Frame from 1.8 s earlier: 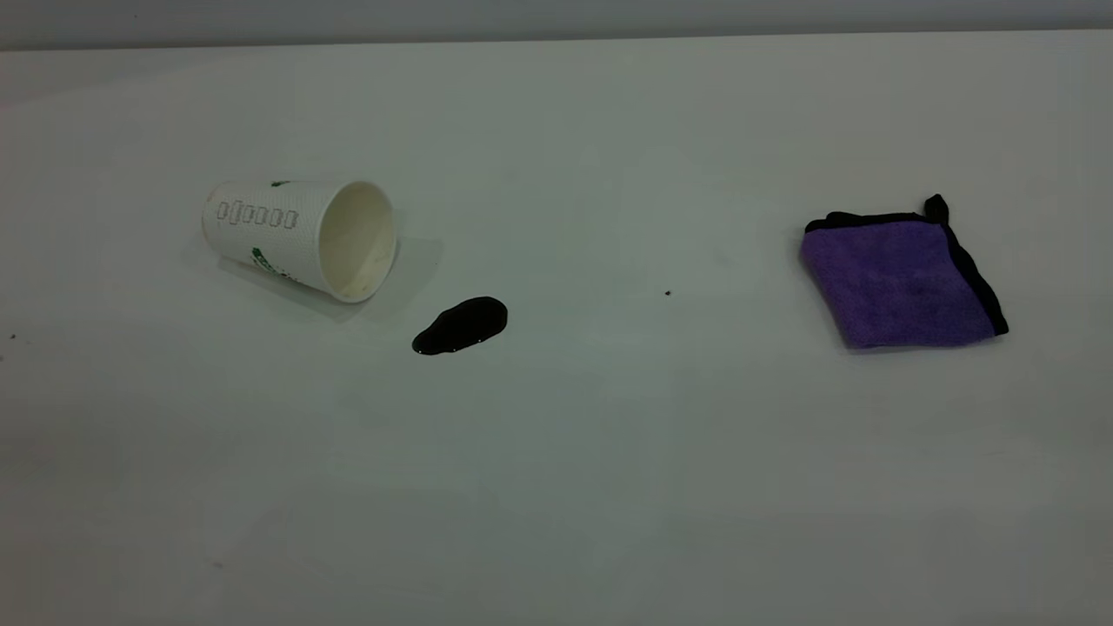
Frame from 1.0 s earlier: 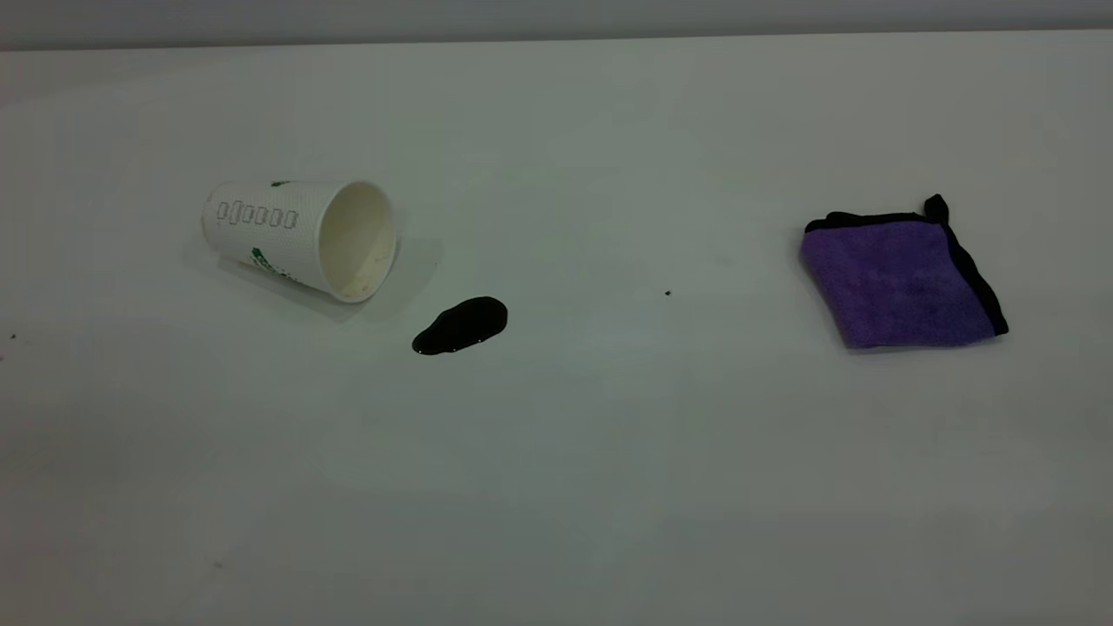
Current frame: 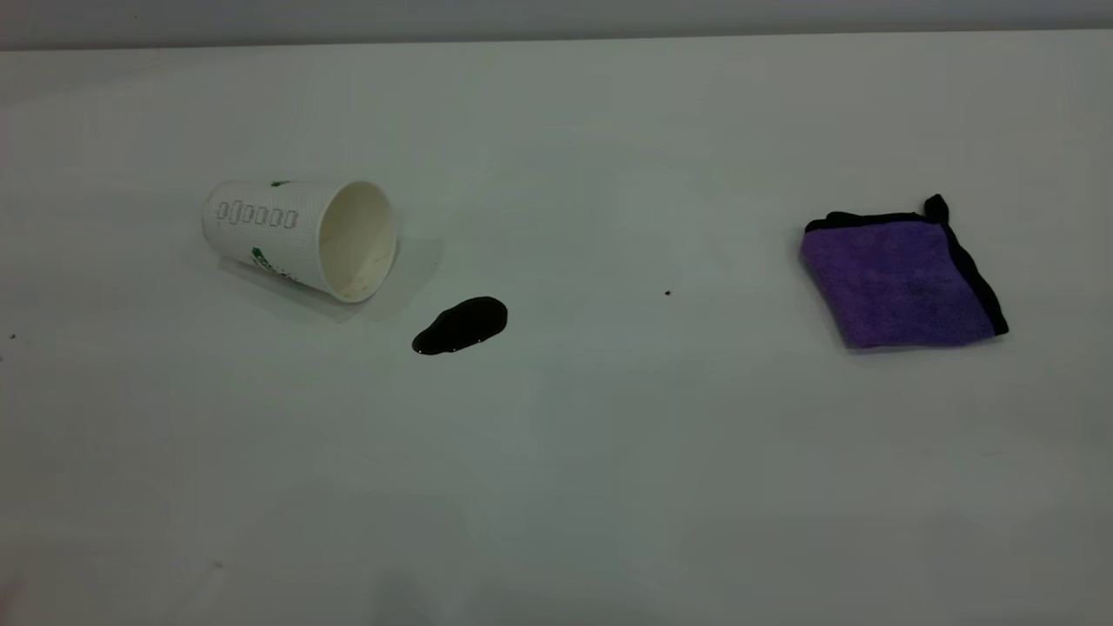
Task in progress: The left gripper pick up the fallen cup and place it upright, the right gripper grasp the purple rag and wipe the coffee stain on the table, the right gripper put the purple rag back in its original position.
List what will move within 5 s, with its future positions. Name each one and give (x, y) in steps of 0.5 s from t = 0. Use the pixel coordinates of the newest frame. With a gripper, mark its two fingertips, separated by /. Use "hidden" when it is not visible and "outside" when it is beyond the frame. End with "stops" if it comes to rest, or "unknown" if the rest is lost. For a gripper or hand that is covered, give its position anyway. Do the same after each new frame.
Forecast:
white paper cup: (299, 238) (299, 238) (299, 238) (299, 238) (299, 238) (299, 238) (296, 242) (305, 180) (303, 154) (319, 189) (323, 205)
robot's left gripper: outside outside (291, 71)/(364, 104) (378, 101)/(442, 143) (297, 121)/(361, 169) (290, 161)/(349, 207) (262, 188)/(315, 233) (256, 151)/(256, 152) (221, 117)/(221, 117) (279, 181)/(279, 181) (283, 197)/(286, 197)

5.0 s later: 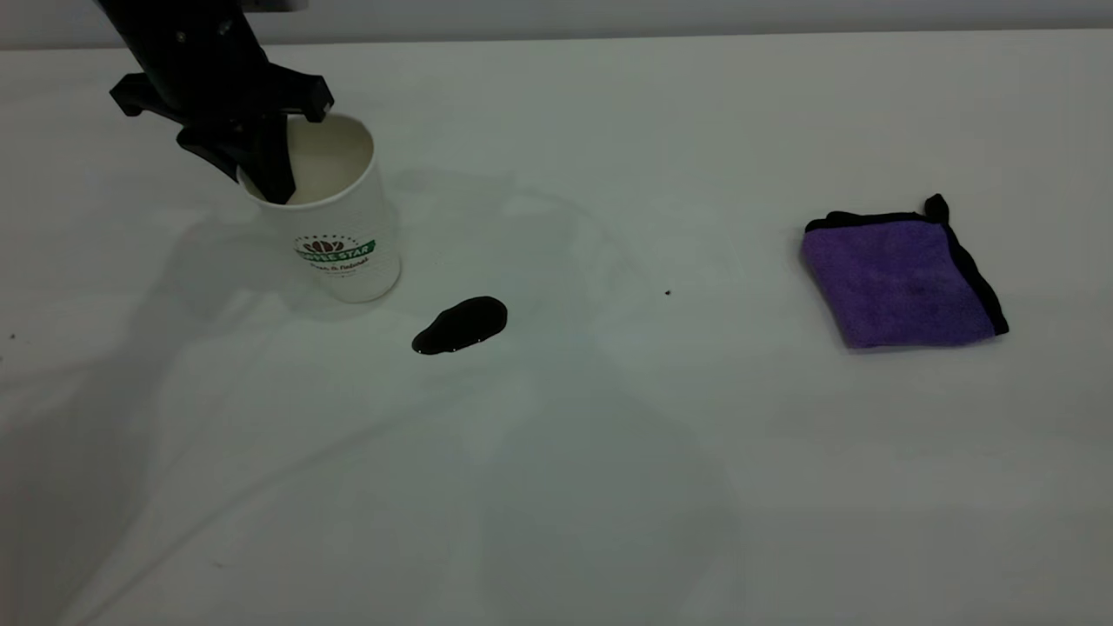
robot's left gripper: (283, 197)/(286, 197) (254, 169)/(307, 172) (215, 78)/(283, 79) outside outside outside outside outside outside stops

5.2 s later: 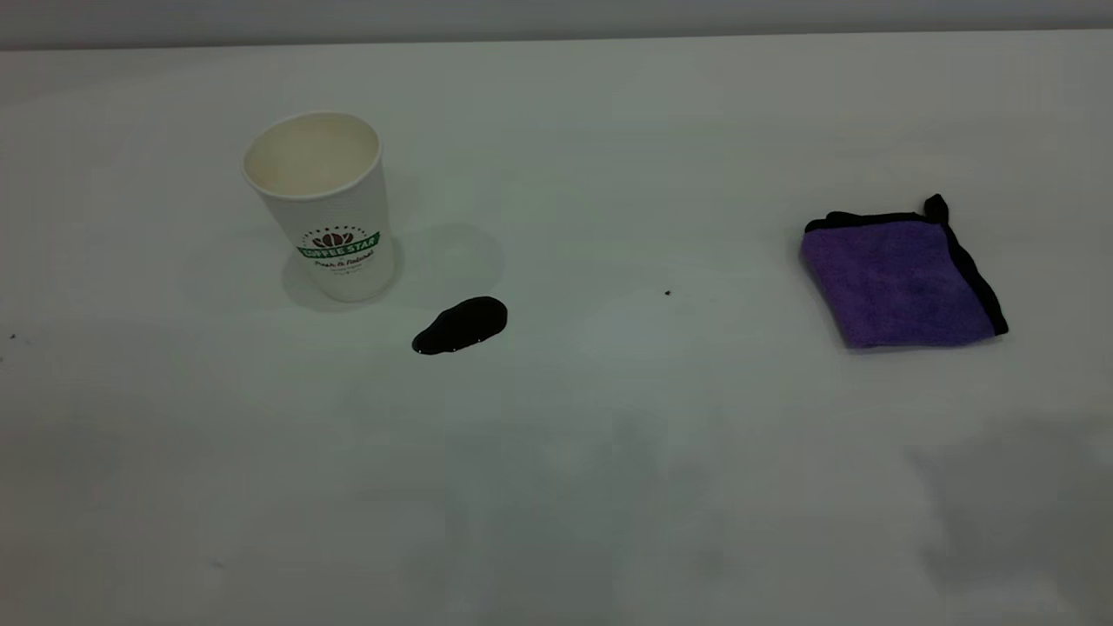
purple rag with black trim: (903, 278) (903, 278) (903, 278) (903, 279) (869, 275) (655, 282) (537, 312) (490, 325) (451, 373) (467, 383) (513, 339)
robot's right gripper: outside (973, 158)/(1045, 149) (899, 250)/(966, 225) (867, 277)/(929, 255) (867, 277)/(874, 275) (638, 264)/(644, 261) (528, 297)/(534, 292) (481, 311)/(487, 306) (429, 362)/(434, 356) (444, 399)/(448, 393) (553, 291)/(559, 286)

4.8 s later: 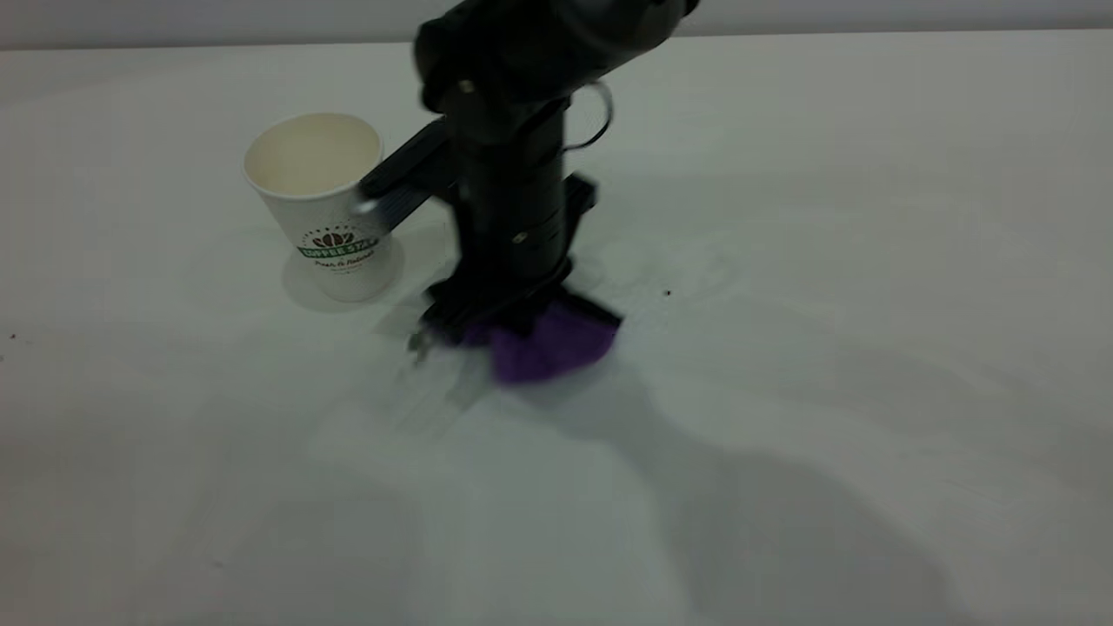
purple rag with black trim: (532, 330) (485, 351) (438, 372) (408, 405) (468, 344) (640, 263) (831, 235) (843, 246) (828, 257) stops
robot's right gripper: (526, 321)/(532, 315) (500, 304)/(506, 299) (425, 357)/(431, 351) (351, 424)/(357, 417) (463, 325)/(469, 319) (618, 257)/(625, 252) (853, 233)/(862, 230) (795, 240)/(836, 229) outside outside outside

